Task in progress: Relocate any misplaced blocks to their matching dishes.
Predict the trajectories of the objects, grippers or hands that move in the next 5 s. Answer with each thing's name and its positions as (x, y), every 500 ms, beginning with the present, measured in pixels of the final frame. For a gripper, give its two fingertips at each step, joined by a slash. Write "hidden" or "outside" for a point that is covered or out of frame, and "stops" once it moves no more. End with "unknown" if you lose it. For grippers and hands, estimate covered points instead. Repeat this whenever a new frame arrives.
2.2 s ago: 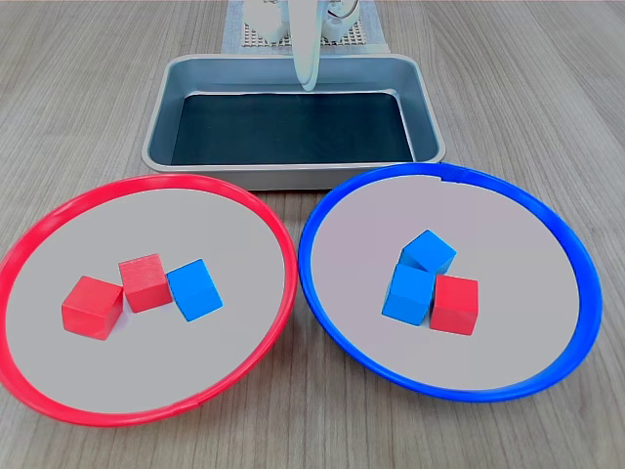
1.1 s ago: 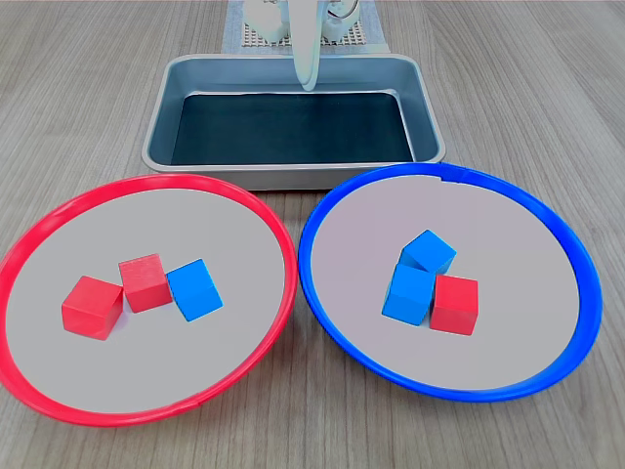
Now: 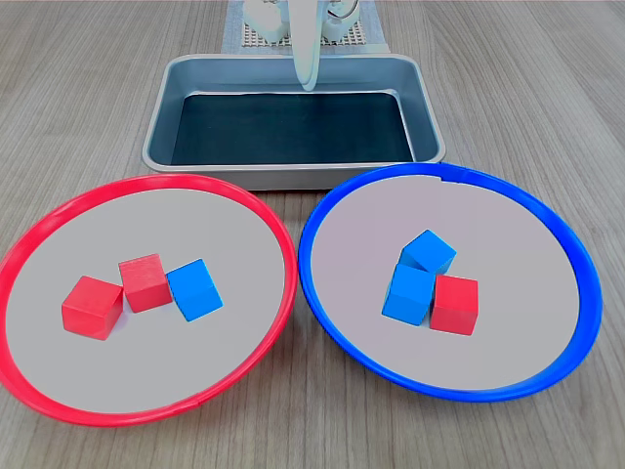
blue cube: (194, 290) (194, 290) (194, 290) (194, 290) (194, 290) (194, 290) (194, 290) (194, 290) (194, 290) (196, 284) (200, 270)
white robot gripper: (309, 89)/(304, 82) (308, 90)/(304, 83) (308, 94)/(304, 87) (291, 38)/(288, 27) (252, 83)/(253, 80) (213, 129)/(218, 133) (182, 173)/(191, 186) (182, 212)/(201, 237) (183, 251)/(211, 289) (184, 271)/(213, 315) (186, 262)/(202, 304)

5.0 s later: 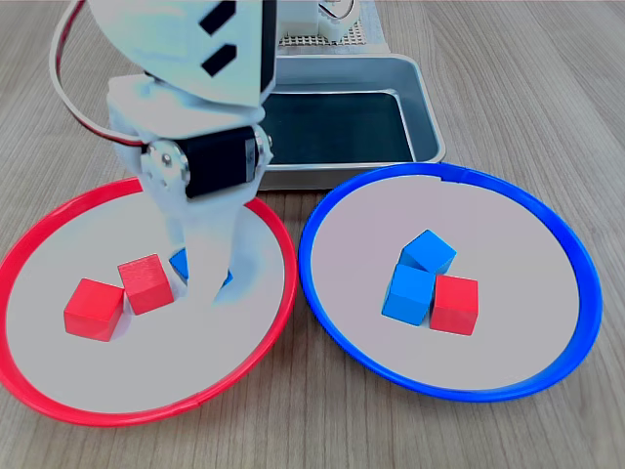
blue cube: (200, 270) (355, 225) (359, 220) (374, 244) (390, 276) (394, 282) stops
red cube: (454, 305) (454, 305) (454, 305) (464, 307) (477, 309) (479, 310) (479, 310) (479, 310) (479, 310) (479, 310) (468, 302)
blue cube: (409, 295) (409, 295) (409, 295) (419, 299) (430, 303) stops
white robot gripper: (186, 262)/(202, 304) (330, 237)/(379, 266) (334, 234)/(380, 254) (336, 233)/(386, 252) (337, 232)/(393, 253) (403, 227)/(444, 259) (407, 234)/(416, 272) (425, 251)/(426, 297) (452, 271)/(453, 324) (467, 282)/(470, 341) (462, 284)/(467, 342)

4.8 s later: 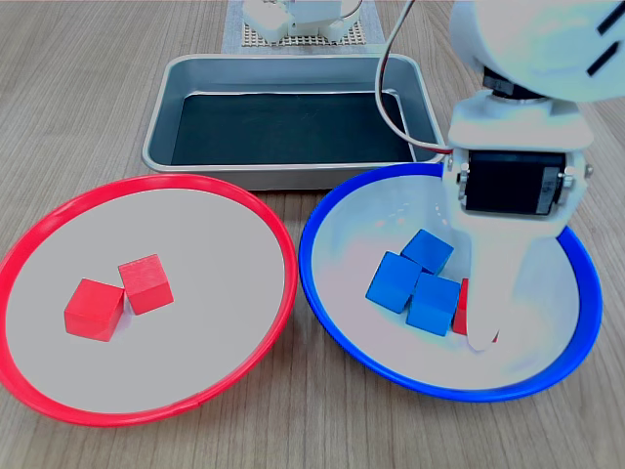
blue cube: (394, 282) (386, 280) (379, 277) (371, 275) stops
red cube: (479, 310) (450, 291) (420, 273) (390, 254) (229, 250) (159, 259) (189, 264) (200, 274) (192, 282) stops
blue cube: (433, 304) (426, 302) (419, 299) (412, 297) stops
white robot gripper: (475, 288)/(478, 350) (444, 278)/(449, 330) (413, 268)/(420, 311) (383, 258)/(391, 291) (231, 255)/(225, 285) (166, 263)/(155, 294) (188, 266)/(191, 297) (206, 260)/(236, 290) (173, 237)/(210, 259) (252, 120)/(270, 117) (292, 47)/(301, 32)

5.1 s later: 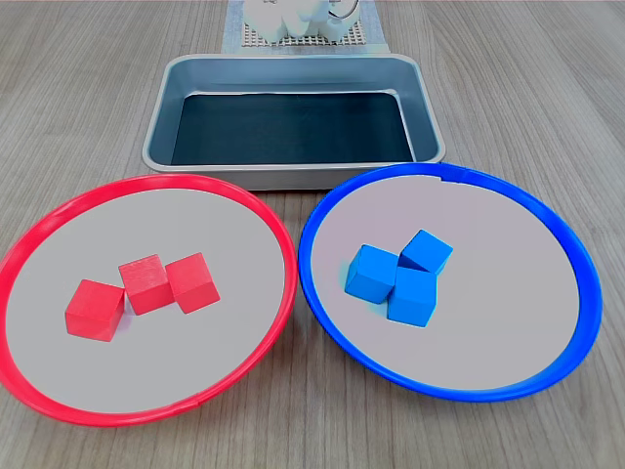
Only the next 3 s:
white robot gripper: (297, 35)/(305, 20) (305, 17)/(302, 6) (306, 66)/(301, 56) (304, 90)/(298, 81) stops

